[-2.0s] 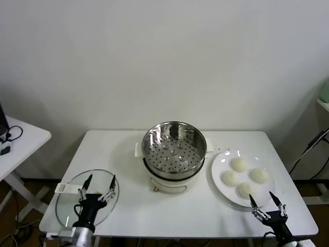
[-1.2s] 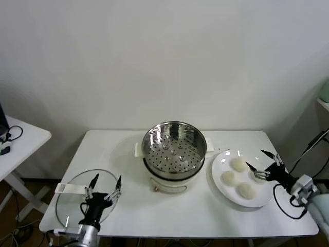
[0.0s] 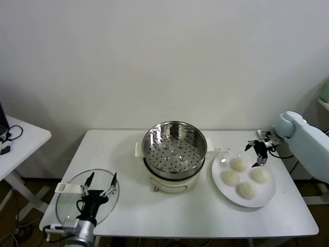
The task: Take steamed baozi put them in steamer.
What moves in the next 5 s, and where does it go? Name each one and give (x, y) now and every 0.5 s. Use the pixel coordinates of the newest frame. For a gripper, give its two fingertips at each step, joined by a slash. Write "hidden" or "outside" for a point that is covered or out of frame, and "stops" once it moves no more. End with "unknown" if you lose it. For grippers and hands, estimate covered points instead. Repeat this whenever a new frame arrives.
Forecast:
white baozi: (239, 165) (239, 165) (239, 165) (239, 163) (229, 151) (211, 133) (194, 121) (178, 135) (174, 140) stops
robot's right gripper: (240, 154)/(247, 170) (237, 157)/(244, 173) (235, 157)/(241, 171) (237, 157)/(241, 169) (232, 134)/(239, 147) (205, 112)/(217, 121) (175, 126)/(190, 131) (167, 137)/(182, 140) (167, 140)/(182, 142) (166, 137)/(184, 140) (182, 124)/(198, 135)

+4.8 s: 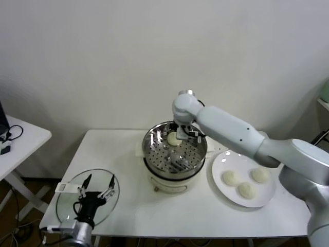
white baozi: (230, 178) (230, 178) (230, 178) (230, 178) (230, 178) (230, 178) (230, 176) (223, 155) (215, 130) (186, 128) (170, 138)
robot's left gripper: (90, 176)/(112, 176) (88, 173)/(111, 172) (82, 174)/(104, 171) (77, 178)/(100, 174) (76, 181)/(99, 176) (76, 181)/(99, 177) (76, 181)/(99, 177) (77, 180)/(99, 175) (79, 176)/(102, 172) (80, 175)/(103, 171) (81, 176)/(105, 174)
robot's right gripper: (174, 129)/(192, 134) (204, 125)/(214, 142) (231, 153)/(237, 172) (231, 166)/(235, 184) (226, 171)/(230, 188) (226, 171)/(230, 187) (227, 169)/(230, 184) (226, 148)/(228, 162) (210, 120)/(213, 135) (177, 124)/(179, 138) (158, 137)/(161, 152)

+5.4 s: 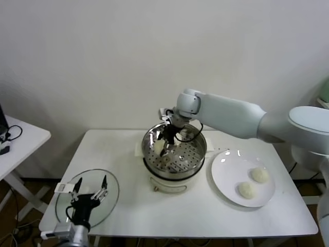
white baozi: (247, 190) (247, 190) (247, 190) (247, 190) (247, 190) (247, 190) (247, 190) (247, 190) (246, 190) (243, 186) (227, 168)
robot's right gripper: (157, 143)/(160, 157) (158, 146)/(161, 160) (157, 147)/(160, 161) (160, 143)/(164, 160) (188, 134)/(196, 151) (229, 153)/(238, 172) (247, 171)/(256, 190) (245, 179)/(254, 198) (241, 183)/(250, 201) (241, 184)/(248, 199) (237, 168)/(246, 182)

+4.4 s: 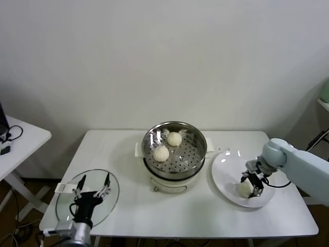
white baozi: (246, 189) (230, 171) (214, 153) (198, 135) (188, 149) (179, 162) stops
robot's left gripper: (84, 177)/(107, 174) (84, 176)/(107, 174) (85, 176)/(108, 174) (85, 177)/(108, 175) (84, 179)/(107, 177) (87, 181)/(109, 179) (88, 180)/(111, 178) (90, 180)/(113, 178) (91, 179)/(113, 177) (93, 174)/(115, 172) (94, 173)/(116, 172)
robot's right gripper: (240, 184)/(248, 199) (239, 175)/(247, 189) (220, 134)/(235, 144) (188, 137)/(205, 139) (171, 157)/(188, 155) (170, 166)/(187, 162) (171, 170)/(187, 166) (169, 170)/(189, 165) (172, 165)/(191, 160) (193, 144)/(213, 153) (235, 140)/(245, 158)

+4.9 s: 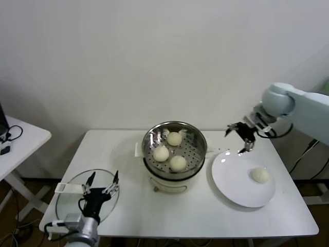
white baozi: (260, 175) (260, 175) (260, 175) (260, 175) (260, 175) (259, 173) (248, 160) (223, 137) (197, 120) (190, 139) (191, 148)
robot's left gripper: (94, 174)/(116, 172) (93, 173)/(115, 171) (92, 175)/(114, 173) (92, 176)/(114, 175) (91, 176)/(113, 174) (90, 176)/(113, 174) (91, 174)/(113, 173) (95, 169)/(118, 168) (98, 165)/(122, 165) (95, 167)/(118, 166) (95, 167)/(118, 166)
robot's right gripper: (226, 138)/(238, 155) (254, 155)/(262, 173) (261, 166)/(268, 183) (259, 166)/(266, 183) (256, 167)/(263, 184) (257, 169)/(262, 183) (251, 154)/(254, 168) (230, 121)/(231, 135) (199, 115)/(200, 129) (190, 134)/(192, 147) (190, 142)/(192, 156)

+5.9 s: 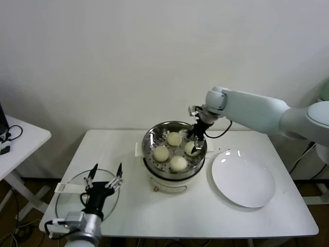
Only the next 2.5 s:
robot's right gripper: (188, 139)/(191, 155) (188, 130)/(190, 146) (197, 126)/(197, 144) (204, 114)/(195, 132) (220, 117)/(202, 129) (249, 148)/(228, 153)

